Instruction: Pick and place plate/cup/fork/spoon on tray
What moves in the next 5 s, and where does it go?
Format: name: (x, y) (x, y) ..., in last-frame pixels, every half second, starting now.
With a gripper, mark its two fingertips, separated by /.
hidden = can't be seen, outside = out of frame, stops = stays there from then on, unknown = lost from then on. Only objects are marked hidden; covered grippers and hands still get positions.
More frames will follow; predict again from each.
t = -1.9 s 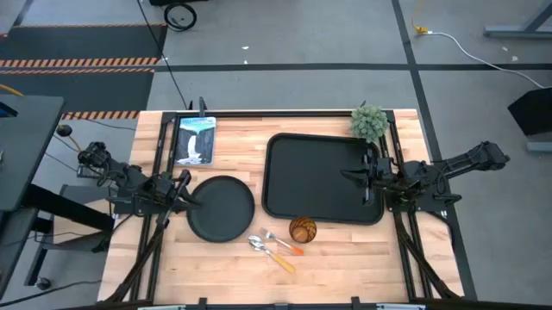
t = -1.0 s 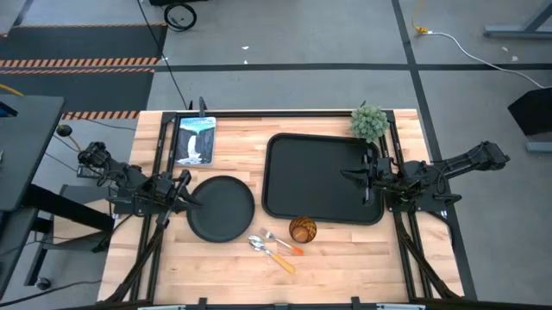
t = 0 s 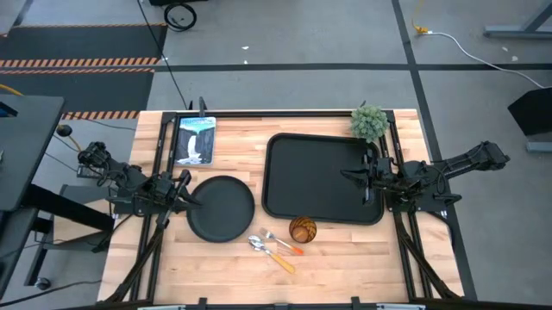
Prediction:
left gripper: (203, 205)/(203, 205) (203, 204)/(203, 204) (203, 203)/(203, 203) (203, 199)/(203, 199) (208, 184)/(208, 183) (222, 176)/(221, 174) (239, 176)/(238, 174) (255, 177)/(255, 175) (280, 199)/(281, 195) (285, 217)/(291, 210) (287, 223)/(298, 218)

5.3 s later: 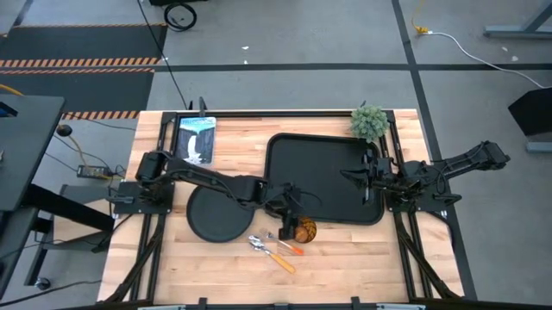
amber textured cup: (303, 230) (302, 229) (300, 227) (311, 224) (326, 170) (338, 158) (332, 154) (333, 153) (335, 154) stops
left gripper: (289, 227)/(302, 222) (289, 227)/(299, 224) (291, 224)/(295, 222) (301, 220)/(304, 218) (316, 164)/(319, 163) (329, 155)/(332, 153) (323, 153)/(326, 151) (322, 152)/(328, 150) (321, 151)/(330, 148) (314, 151)/(328, 147) (314, 157)/(326, 149)

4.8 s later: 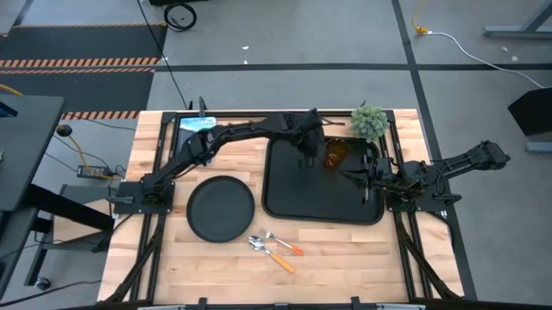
amber textured cup: (336, 154) (340, 154) (344, 154) (347, 154) (349, 153) (349, 152) (353, 150) (354, 149) (357, 149) (361, 150) (362, 150)
left gripper: (310, 155)/(323, 150) (321, 160)/(330, 148) (333, 164)/(337, 147) (342, 166)/(343, 146) (347, 165)/(348, 144) (347, 164)/(348, 145) (354, 162)/(350, 146) (356, 159)/(351, 145) (357, 159)/(353, 144) stops

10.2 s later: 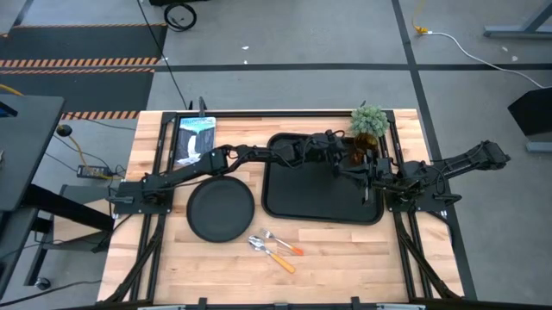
left gripper: (357, 163)/(359, 142) (346, 160)/(349, 140) (315, 163)/(319, 144) (272, 170)/(276, 153) (228, 177)/(232, 162) (209, 174)/(214, 161) (200, 174)/(205, 162) (203, 181)/(206, 168) (210, 183)/(209, 172) (212, 182)/(211, 175) (212, 177)/(211, 173)

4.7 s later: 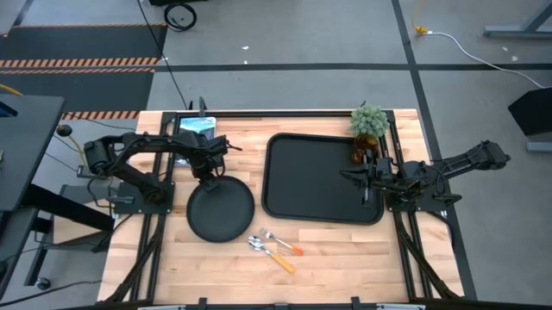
round black plate: (221, 208) (219, 205) (224, 199) (260, 186) (295, 172) (317, 173) (325, 179) (326, 182) (328, 183) (335, 185) (343, 187)
left gripper: (213, 181)/(212, 177) (211, 175)/(210, 171) (215, 167)/(214, 164) (248, 157)/(246, 153) (280, 146)/(279, 142) (301, 148)/(299, 144) (307, 154)/(305, 149) (307, 157)/(304, 150) (314, 173)/(312, 168) (322, 183)/(321, 180) (332, 186)/(332, 184)

